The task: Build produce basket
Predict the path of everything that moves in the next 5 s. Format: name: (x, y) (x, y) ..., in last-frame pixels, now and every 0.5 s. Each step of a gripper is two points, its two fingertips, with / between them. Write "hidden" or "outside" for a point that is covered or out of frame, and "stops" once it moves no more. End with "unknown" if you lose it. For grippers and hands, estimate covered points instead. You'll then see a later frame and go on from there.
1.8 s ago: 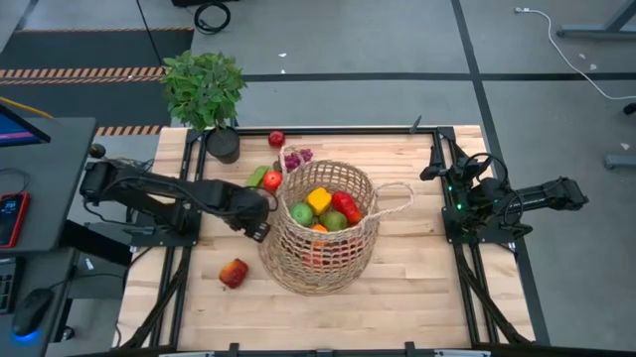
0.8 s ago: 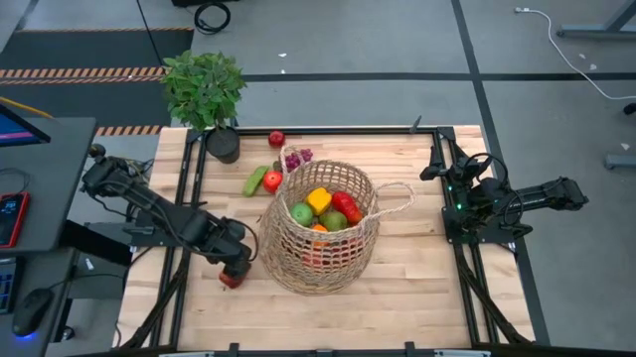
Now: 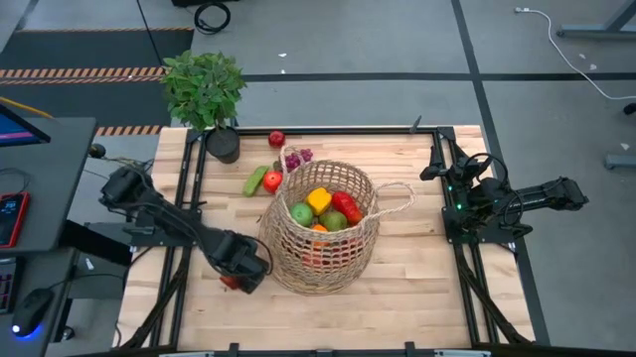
large red-yellow apple: (234, 273) (234, 274) (235, 266) (236, 237) (244, 201) (250, 159) (269, 137) (300, 125) (331, 137) (336, 176) (334, 188)
robot's left gripper: (227, 270)/(246, 286) (230, 272)/(248, 288) (235, 262)/(252, 276) (233, 234)/(252, 241) (253, 202)/(256, 204) (253, 150)/(258, 158) (267, 120)/(287, 145) (294, 96)/(316, 119) (334, 125)/(341, 150) (341, 166)/(338, 187) (327, 187)/(330, 210)

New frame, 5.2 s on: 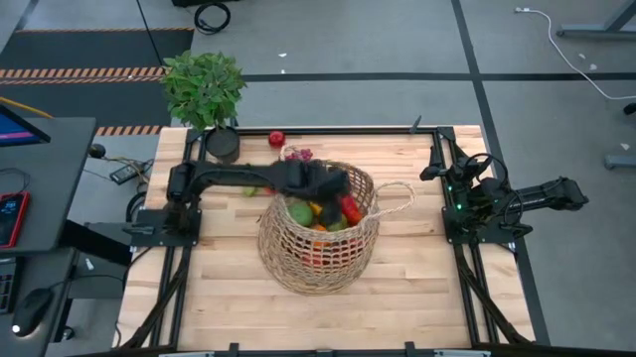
robot's left gripper: (329, 183)/(338, 204) (329, 183)/(344, 199) (331, 184)/(344, 199) (329, 191)/(340, 207) (330, 190)/(338, 208) (330, 177)/(335, 198) (334, 173)/(339, 194) (336, 173)/(341, 194) (337, 164)/(342, 186) (307, 120)/(318, 142) (262, 161)/(272, 178)
robot's right gripper: (432, 146)/(454, 145) (432, 146)/(454, 145) (432, 146)/(454, 145) (432, 146)/(454, 145) (431, 146)/(452, 145) (412, 152)/(412, 143) (361, 160)/(367, 144) (336, 171)/(340, 154) (336, 179)/(343, 164) (354, 158)/(360, 142) (376, 142)/(386, 126)

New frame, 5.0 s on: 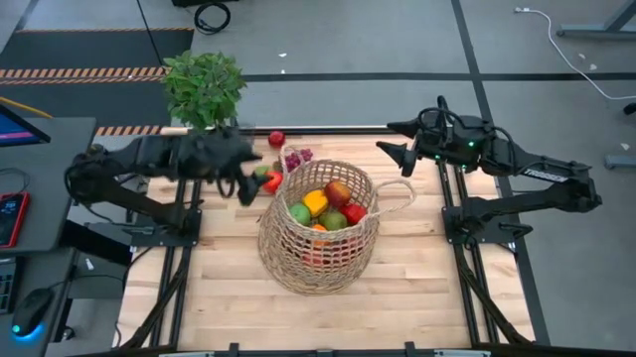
green cucumber: (255, 180) (255, 180) (255, 180) (255, 180) hidden hidden (250, 168) (250, 142) (238, 101) (222, 81) (198, 54)
robot's left gripper: (262, 161)/(272, 178) (240, 196)/(254, 205) (242, 185)/(257, 190) (245, 179)/(259, 188) (249, 181)/(262, 189) (251, 189)/(258, 194) (247, 190)/(255, 195) (248, 153)/(257, 159) (243, 106)/(248, 116) (235, 101)/(232, 112) (208, 67)/(194, 65)

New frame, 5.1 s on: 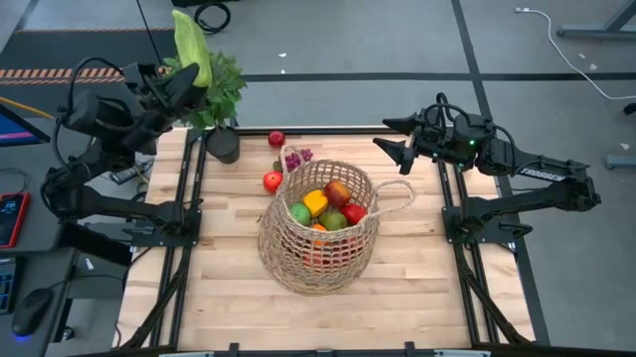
green cucumber: (193, 49) (209, 60) (276, 97) (313, 139) (341, 176) (358, 163) (363, 171) (353, 194) (338, 206) stops
robot's left gripper: (208, 67)/(194, 64) (230, 82)/(223, 83) (285, 119)/(290, 126) (308, 132)/(315, 145) (335, 159)/(328, 165) (347, 152)/(348, 167) (355, 162)/(355, 175) (342, 188)/(337, 200) (328, 194)/(327, 209) (328, 170)/(335, 190) (299, 106)/(312, 117)
robot's right gripper: (374, 138)/(382, 121) (374, 137)/(383, 120) (371, 138)/(379, 121) (369, 138)/(378, 122) (378, 132)/(385, 114) (379, 131)/(387, 114) (405, 114)/(413, 95) (405, 120)/(412, 102) (403, 121)/(410, 103) stops

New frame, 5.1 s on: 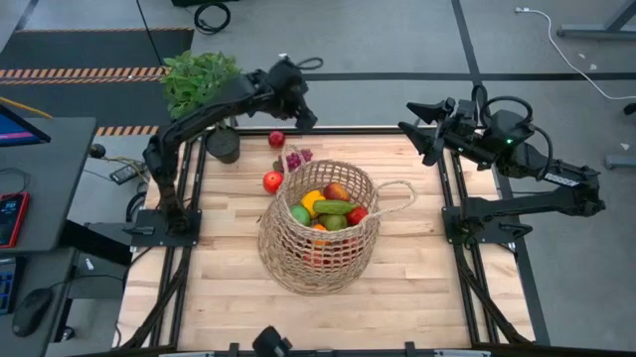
small red apple: (276, 139) (276, 139) (276, 139) (276, 139) (275, 139) (273, 148) (270, 149) (267, 149) (268, 148) (273, 144) (290, 122)
robot's left gripper: (299, 111)/(312, 120) (296, 140)/(306, 146) (279, 132)/(290, 137) (273, 127)/(292, 131) (273, 134)/(292, 136) (268, 144)/(286, 148) (261, 142)/(279, 149) (261, 144)/(279, 152) (263, 146)/(277, 152) (267, 146)/(279, 151) (284, 123)/(296, 127)

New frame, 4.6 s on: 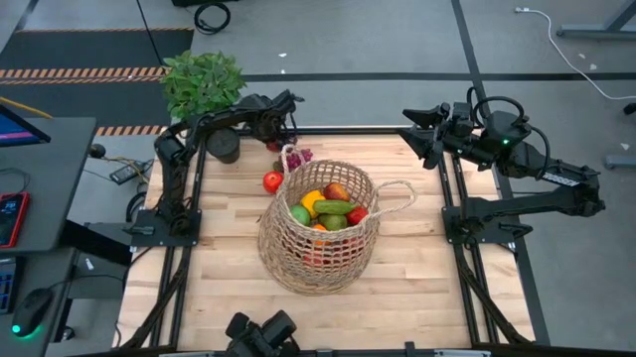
small red apple: (274, 143) (294, 116) (313, 102) (327, 138) (334, 151) (334, 149) (331, 133) (327, 127) (324, 122) (339, 158) (341, 179)
robot's left gripper: (269, 142)/(281, 146) (289, 117)/(300, 120) (309, 98)/(315, 105) (326, 136)/(325, 152) (330, 136)/(329, 159) (330, 133)/(329, 155) (325, 127)/(330, 140) (318, 115)/(304, 114) (316, 115)/(303, 115) (334, 157)/(333, 164) (334, 169)/(341, 183)
robot's right gripper: (397, 128)/(402, 112) (397, 128)/(402, 112) (399, 125)/(404, 108) (399, 124)/(404, 108) (399, 125)/(404, 108) (398, 127)/(403, 110) (391, 128)/(397, 112) (390, 129)/(396, 112) (390, 130)/(397, 111) (394, 122)/(401, 104) (397, 118)/(405, 97)

